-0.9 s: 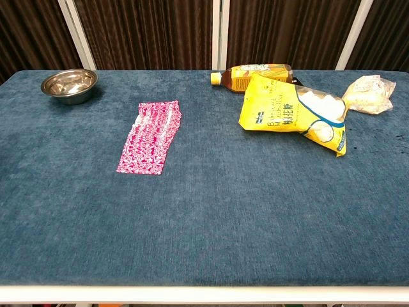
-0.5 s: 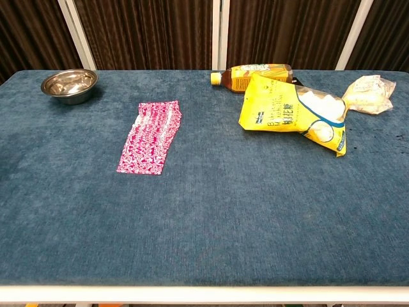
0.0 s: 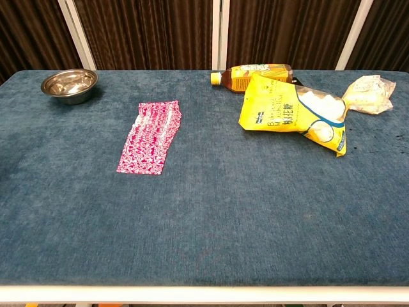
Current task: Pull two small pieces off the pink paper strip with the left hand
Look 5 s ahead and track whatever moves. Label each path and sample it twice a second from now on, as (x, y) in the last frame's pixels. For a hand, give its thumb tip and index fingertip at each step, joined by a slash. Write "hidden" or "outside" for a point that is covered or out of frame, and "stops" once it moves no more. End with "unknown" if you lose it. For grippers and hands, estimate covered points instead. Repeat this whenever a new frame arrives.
pink patterned card: (141, 161) (141, 161) (141, 161) (141, 161) (141, 161) (135, 161) (112, 161) (84, 160) (70, 159) hidden hidden
left robot hand: outside outside (12, 153)/(36, 122) (71, 168)/(102, 143) (105, 178)/(137, 157) (103, 182)/(136, 162) (79, 185)/(113, 163) (51, 182)/(85, 161) (55, 168)/(89, 149) (107, 176)/(138, 157) (105, 175)/(135, 158)

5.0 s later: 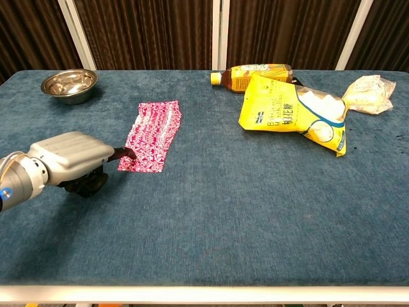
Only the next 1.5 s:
pink patterned card: (142, 159) (147, 181) (147, 200) (147, 200)
left robot hand: (105, 175)/(135, 158) (105, 198)/(139, 178) (99, 204)/(138, 184) (48, 129)/(85, 102)

